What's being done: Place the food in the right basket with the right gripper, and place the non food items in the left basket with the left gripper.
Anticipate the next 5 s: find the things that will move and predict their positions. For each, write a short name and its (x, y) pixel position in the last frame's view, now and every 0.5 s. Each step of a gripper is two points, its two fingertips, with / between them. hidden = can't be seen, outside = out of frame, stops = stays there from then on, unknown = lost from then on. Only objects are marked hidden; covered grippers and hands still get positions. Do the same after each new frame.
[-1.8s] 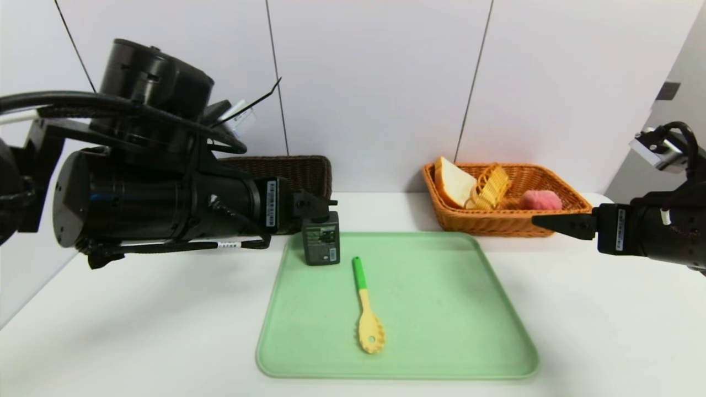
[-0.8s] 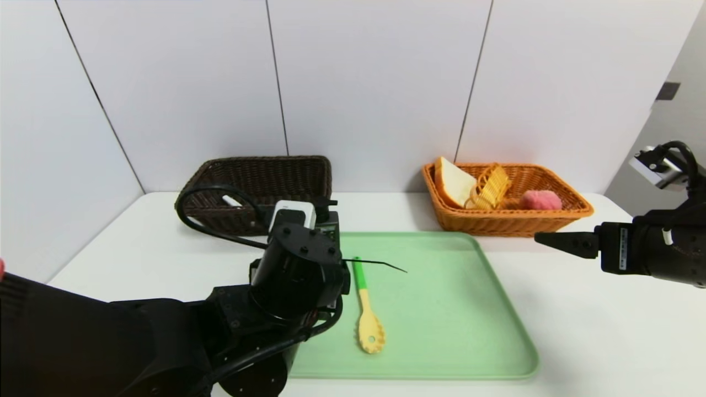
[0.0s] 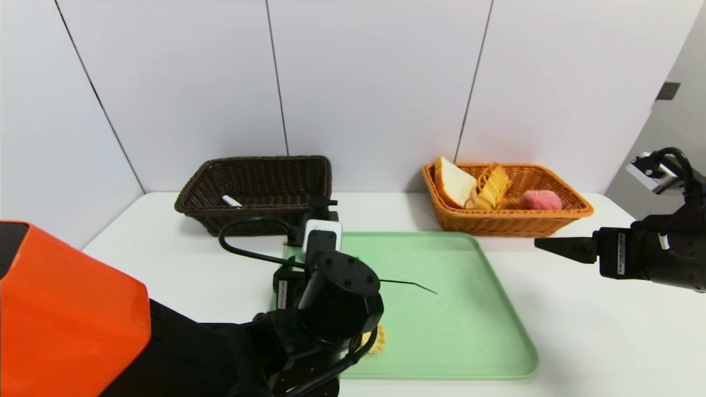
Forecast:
dark pump bottle: (321, 235) (321, 235) (321, 235) (321, 235) (321, 235) (322, 235) (325, 233) (328, 232) (329, 231) (334, 220) (324, 157)
left gripper: (353, 253)/(293, 249) (354, 252)/(294, 249) (353, 248)/(295, 246) (352, 243)/(296, 241) (351, 238)/(298, 236) (351, 235)/(301, 234) (350, 235)/(306, 234) (349, 235)/(310, 234) (347, 234)/(312, 233) (351, 225)/(315, 223) (343, 164)/(305, 162)
right gripper: (535, 245)/(536, 240) (535, 248)/(536, 244) (535, 250)/(536, 246) (535, 252)/(536, 247) (535, 253)/(536, 248) (537, 254)/(538, 250) (539, 257)/(540, 252) (541, 259)/(542, 255) (542, 262)/(543, 258) stops

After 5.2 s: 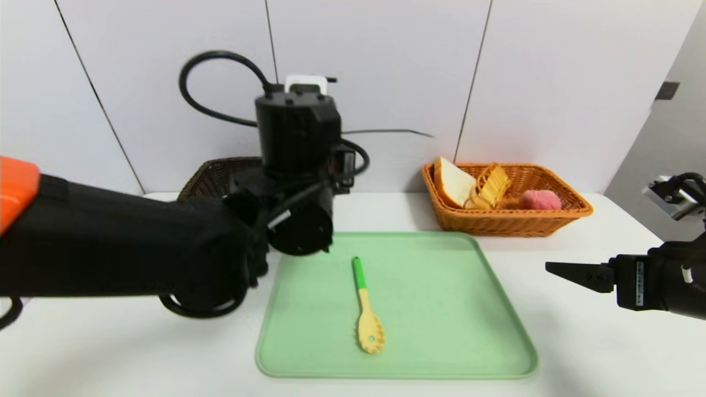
dark pump bottle: (317, 122) (283, 134) (249, 146) (244, 158) (243, 170) (245, 179) (247, 182) (247, 182) hidden hidden hidden
left gripper: (336, 131)/(297, 129) (301, 141)/(266, 140) (265, 151)/(235, 151) (260, 161)/(230, 161) (259, 172)/(229, 172) (260, 170)/(224, 169) (281, 151)/(239, 149) (323, 158)/(281, 156) (354, 225)/(311, 225) (378, 280)/(335, 282) (379, 283)/(340, 285)

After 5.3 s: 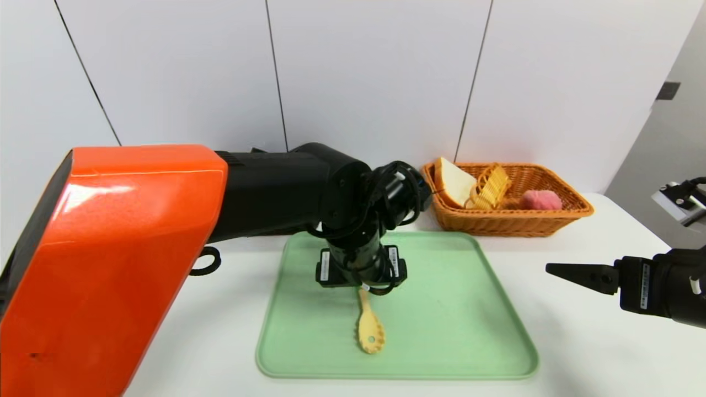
yellow pasta spoon with green handle: (366, 308) (366, 308) (366, 308) (366, 308) (366, 308) (368, 306) (370, 303) (377, 220) (323, 185) (253, 166) (247, 178)
left gripper: (379, 285)/(343, 287) (374, 287)/(344, 289) (370, 289)/(347, 291) (368, 289)/(350, 291) (366, 290)/(354, 291) (369, 287)/(359, 288) (374, 282)/(364, 283) (382, 200)/(371, 202) (325, 171)/(316, 175) (252, 159)/(244, 165) (250, 166)/(237, 174)

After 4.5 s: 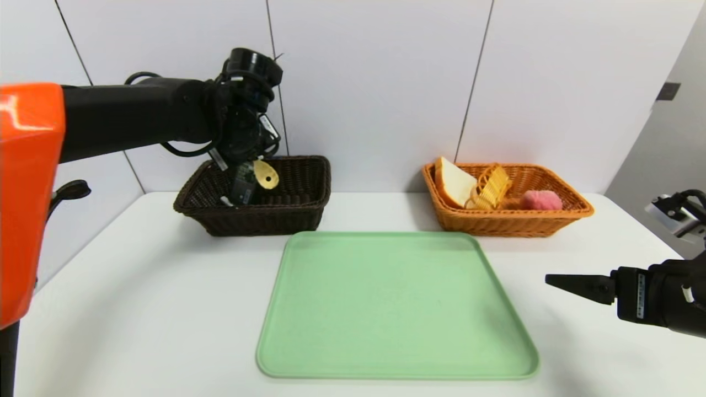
yellow pasta spoon with green handle: (248, 164) (247, 179) (246, 194) (245, 207) hidden hidden hidden hidden hidden hidden hidden
left gripper: (247, 158)/(239, 164) (250, 167)/(237, 175) (252, 176)/(235, 186) (255, 183)/(232, 195) (258, 159)/(231, 172) (266, 156)/(253, 151) (135, 200)/(134, 194) (25, 241)/(23, 234) outside outside outside
right gripper: (545, 281)/(546, 277) (545, 281)/(546, 276) (546, 280)/(547, 276) (546, 280)/(547, 275) (548, 272)/(549, 268) (553, 236)/(554, 231) (567, 199)/(568, 193) (604, 228)/(607, 223) outside outside outside

